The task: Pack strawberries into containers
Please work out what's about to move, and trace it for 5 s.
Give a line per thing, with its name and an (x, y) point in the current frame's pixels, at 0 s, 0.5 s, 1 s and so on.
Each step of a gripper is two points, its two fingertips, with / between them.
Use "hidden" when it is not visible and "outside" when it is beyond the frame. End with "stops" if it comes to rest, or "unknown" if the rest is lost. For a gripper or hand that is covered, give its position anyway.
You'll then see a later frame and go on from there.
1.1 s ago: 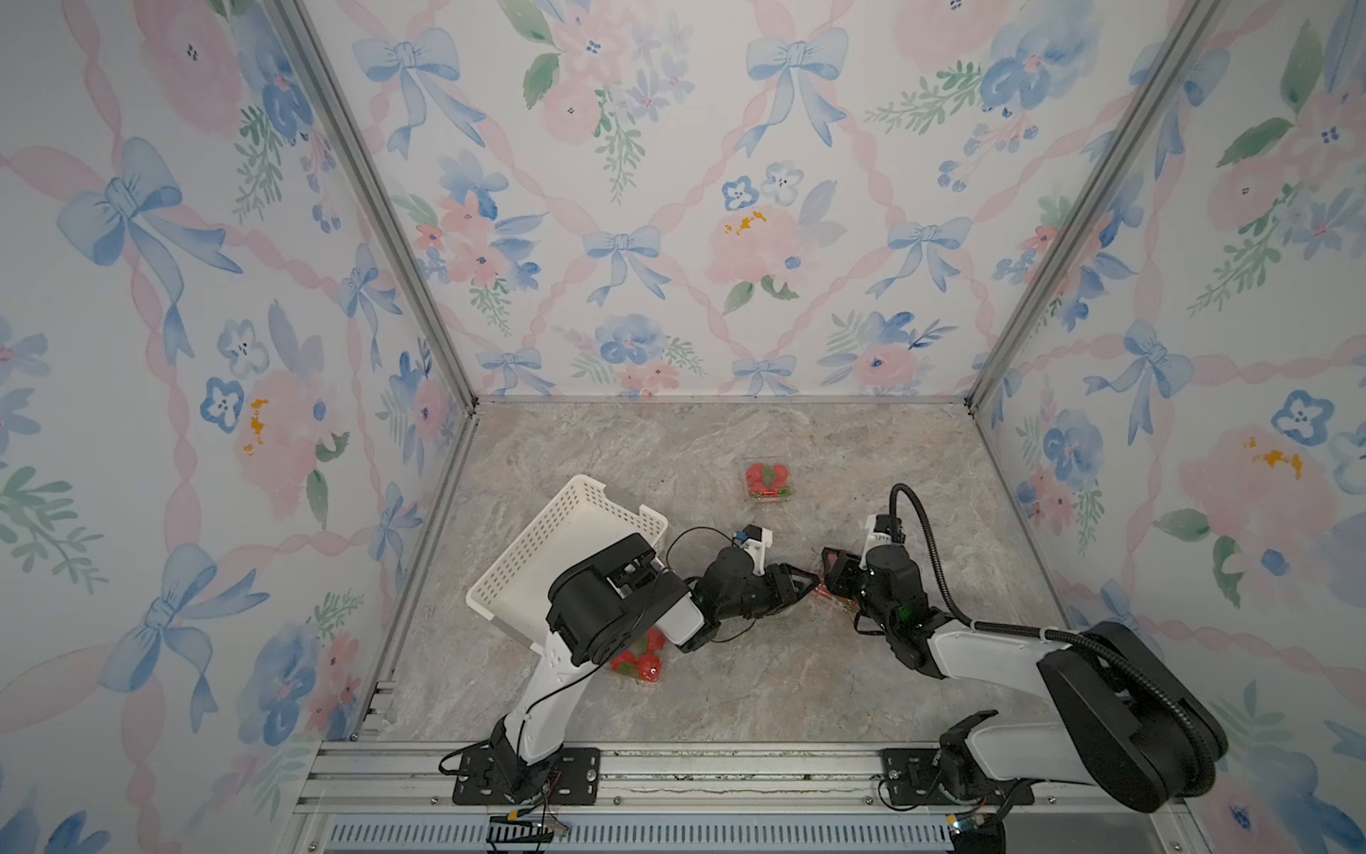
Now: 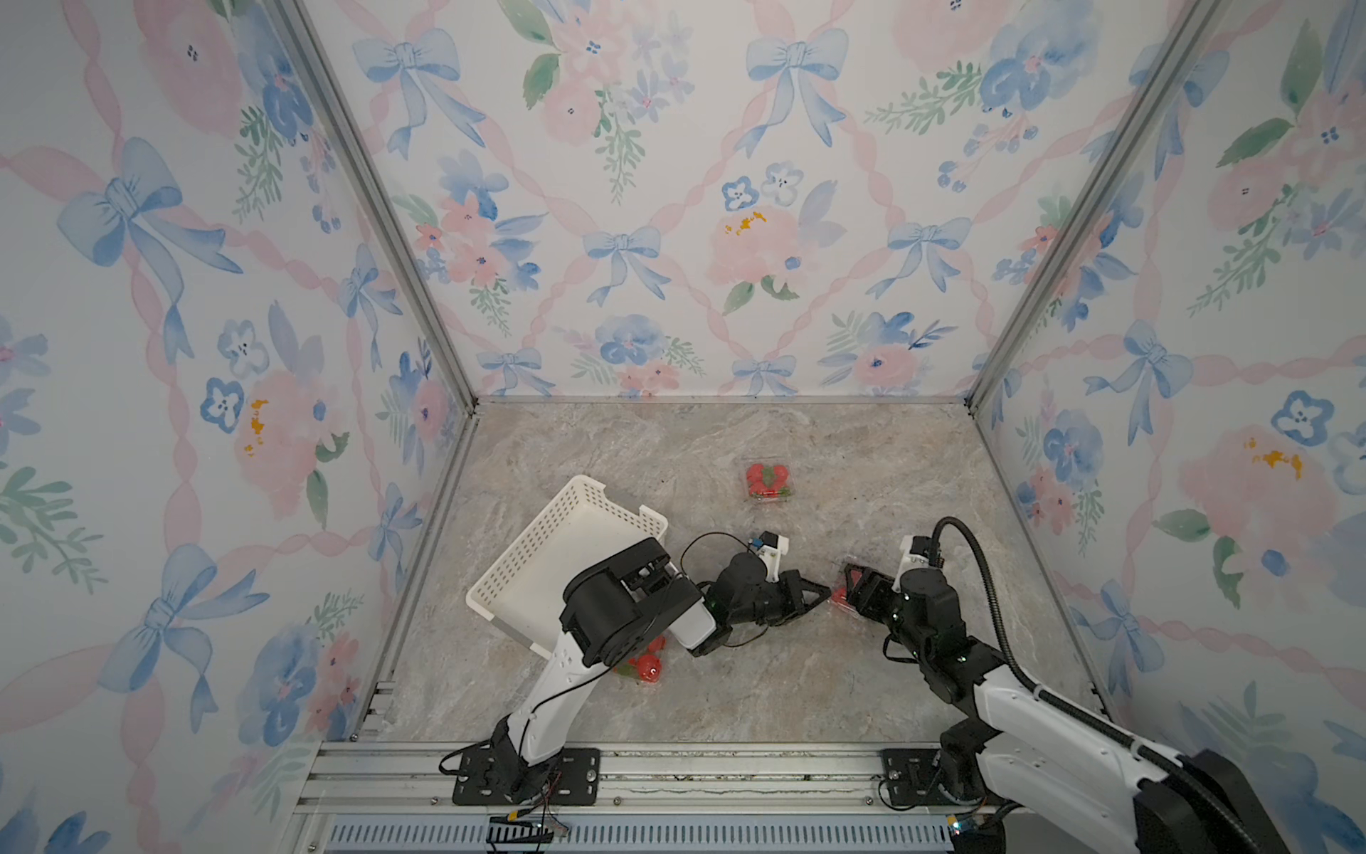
clear clamshell of strawberries: (856, 587) (855, 582) (852, 576) (851, 571) (850, 566) (847, 559) (847, 559) (847, 556) stops
robot's left gripper: (828, 595)/(829, 594) (825, 591)/(826, 590) (821, 584)/(822, 584) (819, 582)/(820, 581) (818, 576)/(818, 575) stops
robot's right gripper: (849, 567)/(879, 580) (871, 593)/(899, 616) (873, 593)/(888, 621) (854, 586)/(863, 608) (852, 588)/(858, 603) (848, 577)/(856, 600) (860, 574)/(869, 598) (852, 575)/(855, 588) (851, 574)/(852, 581) (854, 568)/(855, 572) (852, 564)/(865, 588)

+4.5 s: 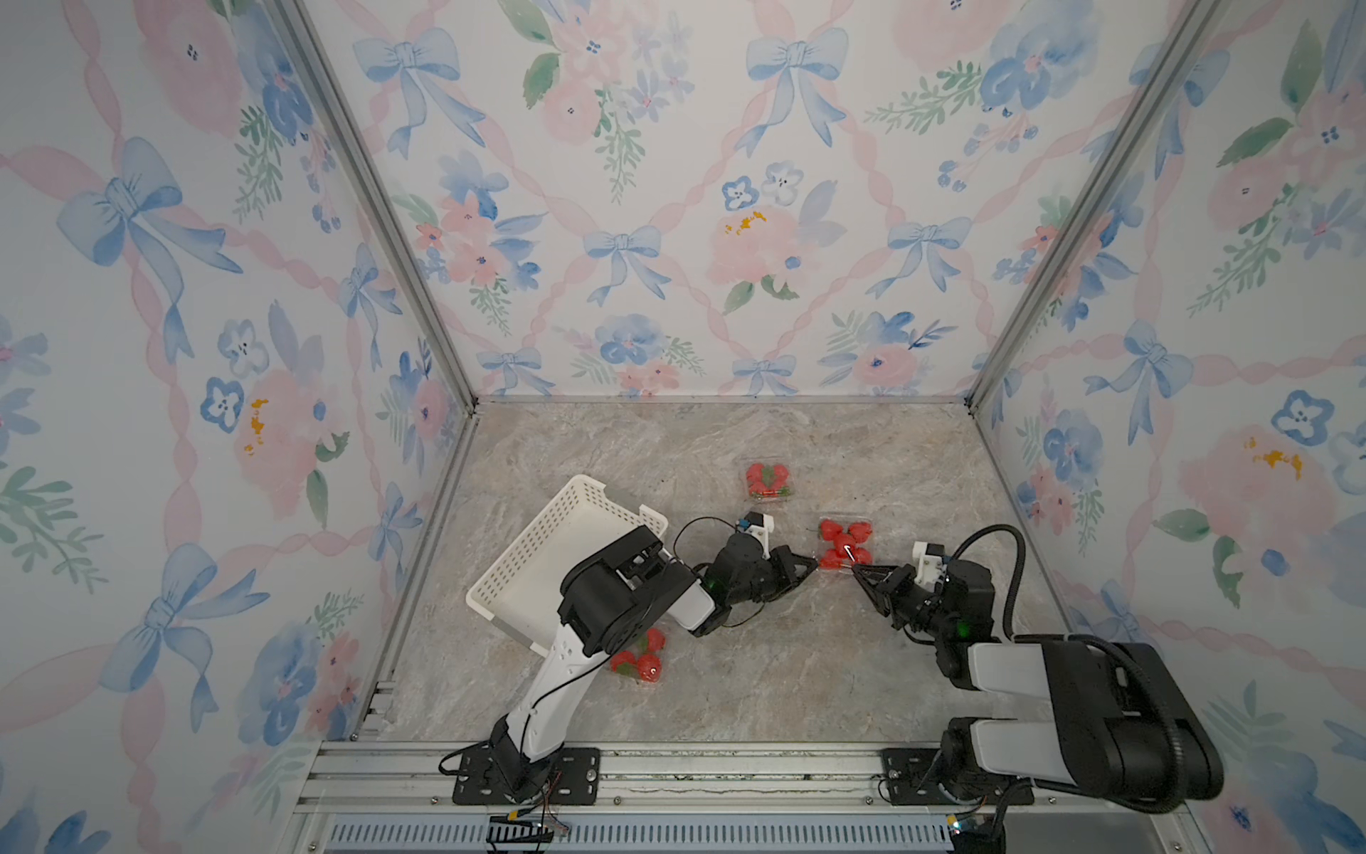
clear clamshell of strawberries: (845, 544) (846, 547) (847, 549) (847, 547) (845, 541) (841, 535) (836, 529) (832, 523) stops
robot's left gripper: (816, 567)/(816, 566) (818, 569)/(819, 569) (818, 570)/(819, 569) (819, 570)/(820, 570) (821, 567)/(822, 566) (820, 563)/(821, 562) (819, 572)/(825, 568) (820, 570)/(828, 565) (807, 571)/(817, 566) (735, 538)/(779, 539) (587, 491)/(646, 487)
robot's right gripper: (854, 568)/(855, 572) (852, 564)/(865, 588) (861, 568)/(873, 589) (864, 570)/(871, 583) (864, 566)/(867, 573) (862, 560)/(863, 561) (856, 558)/(859, 570) (853, 555)/(857, 571) (853, 546)/(857, 568) (885, 509)/(924, 527) (865, 519)/(919, 523)

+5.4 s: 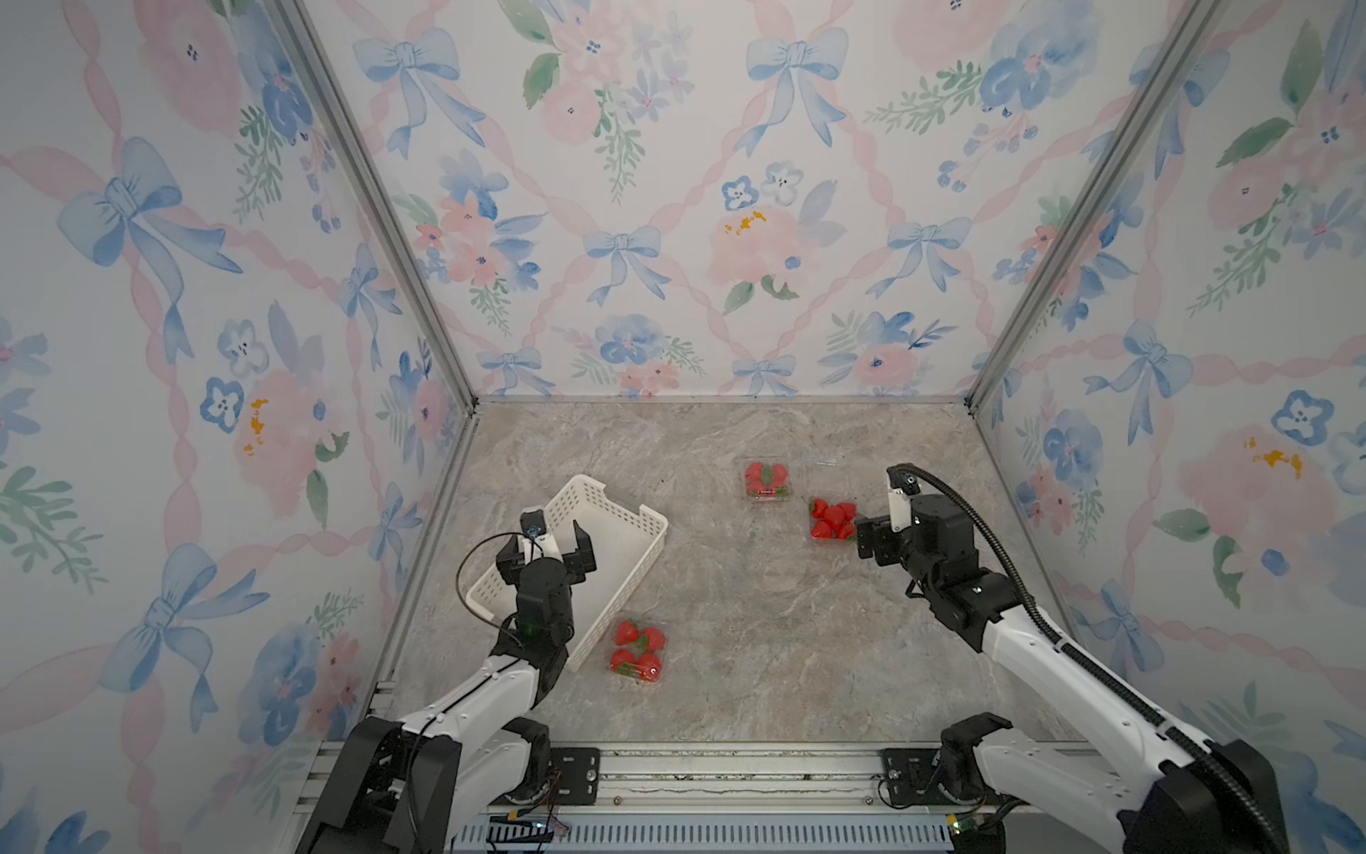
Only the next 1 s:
robot's right gripper: (860, 515)/(916, 504) (900, 525)/(957, 530) (885, 528)/(937, 531)

